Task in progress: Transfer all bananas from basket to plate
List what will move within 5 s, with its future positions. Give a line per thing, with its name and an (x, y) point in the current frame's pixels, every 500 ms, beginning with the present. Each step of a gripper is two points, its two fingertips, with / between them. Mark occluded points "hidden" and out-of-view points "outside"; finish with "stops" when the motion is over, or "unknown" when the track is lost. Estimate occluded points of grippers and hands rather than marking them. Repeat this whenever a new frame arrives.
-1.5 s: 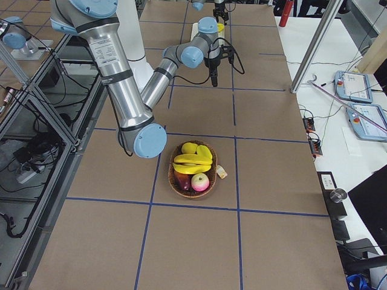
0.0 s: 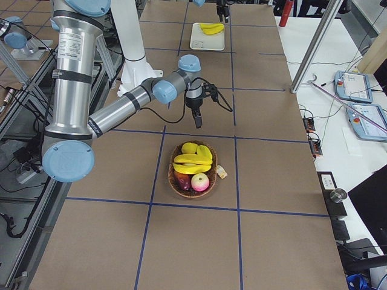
straighter yellow banana: (193, 159) (193, 159) (193, 159) (193, 159) (193, 159) (193, 158) (194, 158) (197, 153) (205, 139) (213, 125) (218, 108)
robot's left gripper: (221, 22)/(226, 23) (221, 22)/(226, 23) (221, 22)/(226, 24) (221, 24)/(225, 25) (220, 24)/(225, 25) (220, 25)/(224, 27) (220, 25)/(224, 27) (220, 25)/(224, 27) (220, 26)/(224, 27) (222, 30)/(225, 30) (224, 33)/(226, 33)
robot's right gripper: (195, 114)/(199, 127) (189, 133)/(191, 147) (187, 146)/(188, 162) (186, 149)/(186, 164) (184, 149)/(185, 162) (183, 153)/(184, 164) (183, 156)/(183, 163) (184, 153)/(185, 159) (189, 144)/(189, 151) (198, 127)/(199, 134) (209, 102)/(210, 109)

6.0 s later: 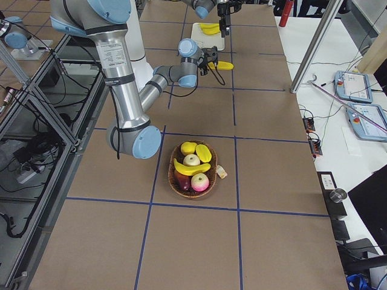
straighter yellow banana: (220, 65) (216, 57) (215, 55) (215, 55) (214, 54) (214, 54) (214, 54) (214, 53) (215, 53) (218, 49) (221, 45)
robot's left gripper: (223, 38)/(227, 36) (221, 45)/(226, 42) (220, 51)/(225, 48) (217, 56)/(221, 54) (217, 58)/(221, 56) (217, 58)/(221, 57) (217, 59)/(220, 57) (218, 59)/(220, 58) (218, 59)/(220, 58) (220, 59)/(222, 58) (226, 53)/(229, 53)
robot's right gripper: (207, 63)/(207, 70) (204, 54)/(205, 61) (203, 52)/(204, 58) (203, 52)/(203, 58) (202, 52)/(202, 58) (202, 52)/(202, 58) (202, 51)/(202, 58) (202, 51)/(202, 58) (202, 47)/(203, 62) (204, 48)/(204, 63) (204, 54)/(204, 68)

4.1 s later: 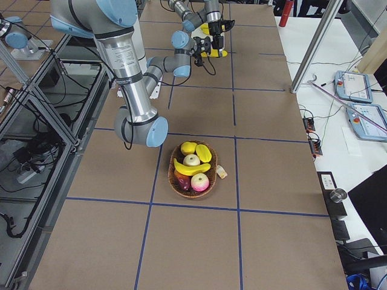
straighter yellow banana: (215, 53) (218, 49) (222, 44) (222, 39) (218, 34) (215, 32) stops
robot's left gripper: (218, 59)/(220, 58) (220, 59)/(222, 58) (227, 51)/(230, 52) (228, 41)/(230, 41) (222, 35)/(225, 36) (222, 29)/(225, 31) (221, 30)/(224, 31) (217, 29)/(223, 31) (217, 26)/(225, 28) (224, 24)/(232, 24) (226, 27)/(234, 26)
robot's right gripper: (202, 47)/(203, 62) (204, 48)/(204, 63) (205, 55)/(204, 70) (208, 67)/(207, 80) (208, 70)/(206, 83) (208, 70)/(206, 83) (208, 70)/(206, 83) (208, 70)/(206, 83) (208, 75)/(207, 87) (210, 81)/(209, 93) (210, 82)/(210, 95)

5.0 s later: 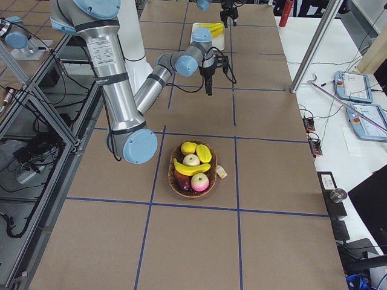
robot's left gripper: (227, 28)/(235, 27) (228, 38)/(235, 35) (222, 45)/(226, 46) (217, 51)/(218, 55) (215, 52)/(216, 57) stops
robot's right gripper: (210, 82)/(210, 95) (210, 85)/(210, 98) (209, 98)/(211, 111) (203, 117)/(208, 131) (196, 138)/(201, 152) (192, 153)/(195, 167) (187, 162)/(191, 175) (185, 165)/(189, 178) (185, 166)/(189, 178) (185, 166)/(189, 176) (185, 169)/(188, 175)

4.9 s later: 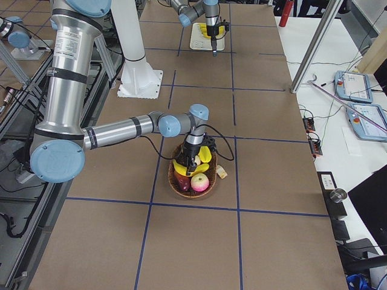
curved yellow banana: (190, 170) (189, 170) (191, 168) (198, 161) (205, 155) (213, 134) (222, 110) (222, 94) (219, 80) (218, 69) (217, 65)
robot's left gripper: (214, 52)/(215, 57) (214, 52)/(214, 57) (213, 53)/(213, 58) (213, 53)/(213, 58) (213, 53)/(213, 58) (213, 53)/(213, 57) (211, 52)/(215, 54) (215, 50)/(219, 50) (218, 52)/(224, 49) (221, 54)/(227, 50) (222, 58)/(228, 54)
robot's right gripper: (185, 168)/(188, 175) (185, 169)/(187, 174) (186, 169)/(188, 174) (191, 168)/(193, 173) (200, 156)/(202, 162) (214, 134)/(216, 139) (218, 110)/(219, 115) (217, 90)/(217, 95) (213, 77)/(213, 82) (208, 70)/(208, 75) (207, 64)/(207, 70)

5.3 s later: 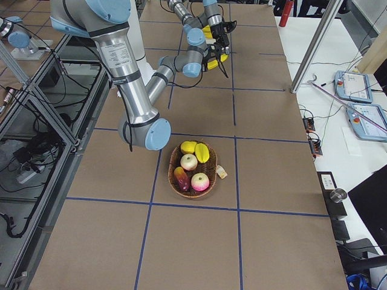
curved yellow banana: (216, 62) (216, 61) (216, 61) (216, 61) (217, 60) (217, 60) (218, 59) (220, 53) (223, 41) (221, 33) (219, 27)
robot's left gripper: (222, 59)/(227, 56) (221, 60)/(226, 57) (221, 61)/(225, 58) (221, 62)/(224, 61) (221, 62)/(224, 60) (221, 62)/(224, 61) (223, 62)/(226, 60) (229, 55)/(232, 53) (231, 42)/(234, 41) (228, 29)/(230, 29) (225, 29)/(227, 28)
robot's right gripper: (206, 63)/(206, 69) (207, 62)/(207, 68) (207, 61)/(207, 67) (207, 61)/(207, 67) (207, 60)/(207, 69) (208, 56)/(208, 71) (210, 54)/(210, 69) (215, 63)/(213, 77) (216, 76)/(216, 89) (215, 84)/(217, 97) (215, 85)/(217, 97)

